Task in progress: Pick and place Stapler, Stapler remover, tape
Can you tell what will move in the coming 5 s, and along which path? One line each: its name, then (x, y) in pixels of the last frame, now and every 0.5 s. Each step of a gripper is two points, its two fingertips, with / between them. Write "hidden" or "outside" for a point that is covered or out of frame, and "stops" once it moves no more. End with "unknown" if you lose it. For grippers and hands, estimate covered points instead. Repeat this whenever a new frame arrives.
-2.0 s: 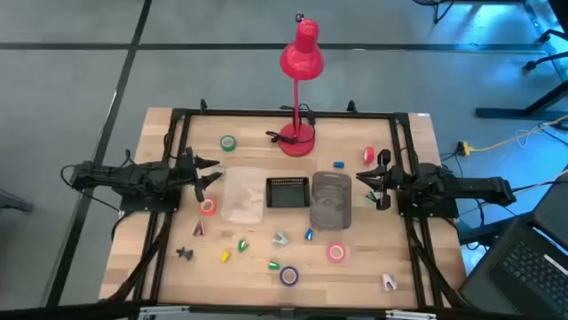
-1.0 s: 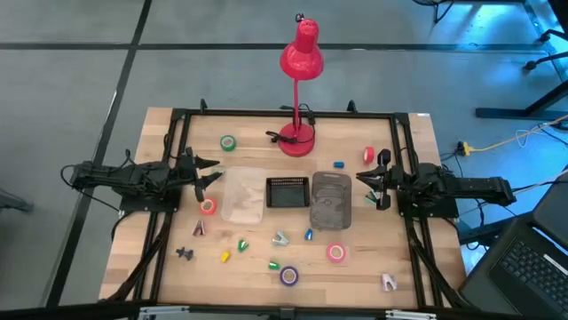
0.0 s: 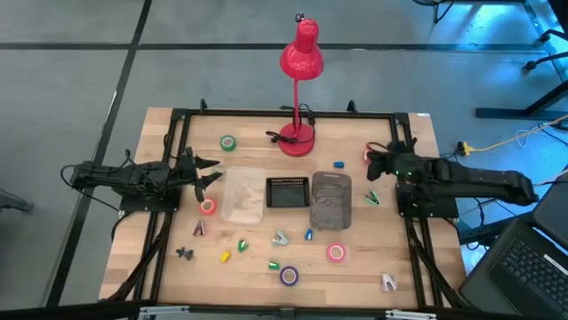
red tape roll: (368, 155) hidden hidden hidden (352, 138) (339, 163) (324, 183) (322, 186) (320, 201) stops
robot's right gripper: (367, 154)/(369, 153) (375, 155)/(378, 155) (369, 154)/(382, 153) (359, 155)/(370, 155) (355, 142)/(359, 141) (337, 171)/(341, 169) (322, 192)/(324, 187) (323, 191)/(325, 186) (322, 190)/(330, 175) (342, 161)/(348, 148) (342, 162)/(345, 151)

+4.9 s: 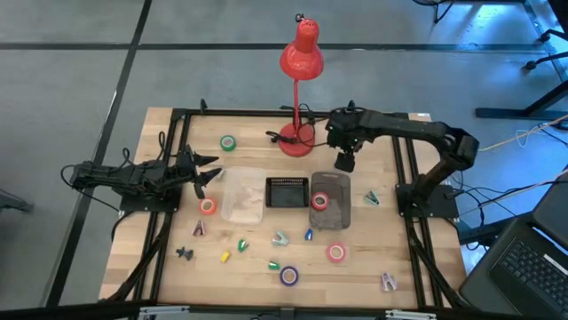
small blue stapler: hidden hidden hidden (302, 188) (296, 190) (293, 186) (291, 198) stops
robot's left gripper: (219, 159)/(222, 169) (219, 159)/(222, 169) (219, 159)/(222, 168) (218, 158)/(222, 167) (219, 158)/(222, 167) (219, 158)/(222, 168) (218, 158)/(222, 167) (218, 163)/(222, 173) (212, 161)/(218, 167) (207, 167)/(212, 172) (210, 170)/(215, 174)
robot's right gripper: (342, 160)/(345, 148) (339, 169)/(341, 160) (342, 158)/(343, 155) (303, 187)/(303, 184) (298, 194)/(299, 192) (294, 195)/(296, 181) (294, 197)/(295, 181) (306, 185)/(309, 171) stops

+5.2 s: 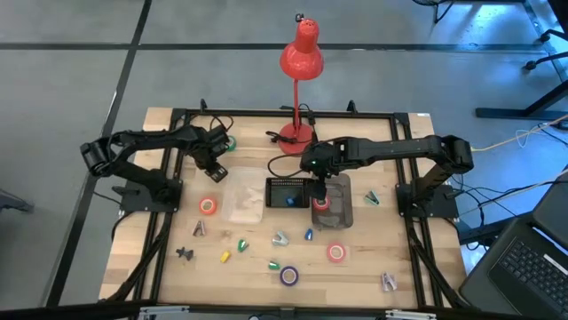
white staple remover: hidden hidden (236, 171) (246, 188) stops
robot's left gripper: (211, 171)/(214, 174) (217, 169)/(217, 170) (233, 171)/(233, 172) (240, 186)/(241, 187) (240, 180)/(242, 187) (233, 169)/(235, 178) (217, 170)/(218, 179) (219, 181)/(219, 191) stops
robot's right gripper: (306, 183)/(310, 168) (306, 183)/(310, 168) (306, 183)/(310, 168) (306, 183)/(310, 168) (306, 183)/(310, 168) (309, 186)/(313, 172) (323, 202)/(329, 186) (320, 248)/(326, 233) (322, 250)/(331, 237) (327, 256)/(337, 244) (333, 256)/(344, 244)

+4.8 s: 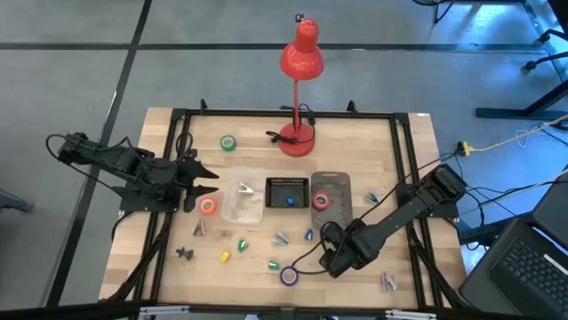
pink tape roll: hidden (336, 252) (334, 254) hidden hidden hidden hidden (330, 189) stops
robot's left gripper: (219, 178)/(219, 189) (219, 179)/(219, 189) (219, 179)/(219, 189) (219, 179)/(219, 189) (219, 178)/(219, 188) (217, 180)/(217, 190) (219, 174)/(219, 185) (219, 172)/(220, 183) (219, 174)/(220, 185) (218, 188)/(217, 198) (219, 217)/(221, 226)
robot's right gripper: (332, 251)/(343, 239) (339, 256)/(351, 244) (342, 256)/(350, 248) (351, 247)/(352, 246) (334, 195)/(334, 193) (326, 173)/(327, 171) (336, 186)/(337, 185) (337, 187)/(338, 185) (328, 188)/(334, 178) (309, 225)/(310, 210) (312, 235)/(314, 219)

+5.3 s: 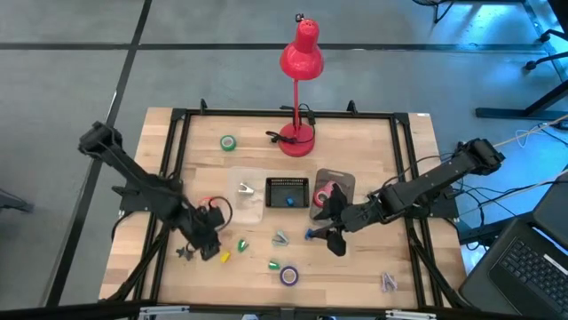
small yellow stapler: (225, 256) hidden hidden (221, 240) (239, 224) (261, 203) (283, 183) (282, 188) (280, 192) stops
robot's left gripper: (218, 236)/(221, 245) (225, 251)/(229, 258) (225, 254)/(228, 260) (221, 247)/(222, 250) (250, 185)/(250, 188) (278, 178)/(278, 181) (283, 184)/(283, 187) (281, 181)/(283, 190) (255, 173)/(257, 182) (229, 178)/(231, 185) (229, 190)/(229, 197)
robot's right gripper: (312, 235)/(314, 219) (312, 235)/(314, 219) (312, 235)/(314, 219) (312, 235)/(314, 219) (306, 200)/(312, 184) (306, 171)/(317, 158) (307, 170)/(318, 157) (307, 178)/(316, 163) (332, 177)/(344, 165) (337, 181)/(349, 170) (337, 195)/(348, 184)

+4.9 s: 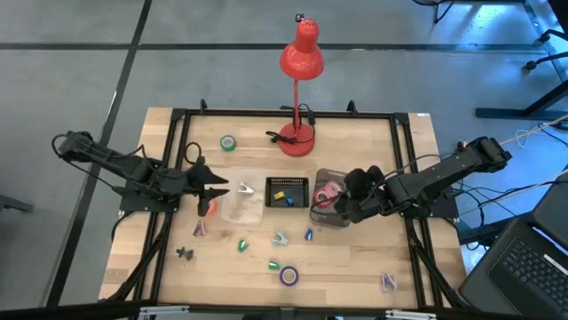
pinkish-brown staple remover: (199, 228) hidden hidden hidden hidden (213, 223) (240, 202) (250, 198) (255, 200) (256, 205) (256, 205)
robot's left gripper: (229, 183)/(230, 191) (219, 228)/(218, 236) (189, 227)/(195, 231) (193, 228)/(199, 232) (192, 231)/(192, 232) (205, 223)/(205, 223) (238, 198)/(238, 198) (244, 198)/(244, 198) (250, 199)/(250, 199) (238, 195)/(239, 200) (212, 201)/(214, 208)

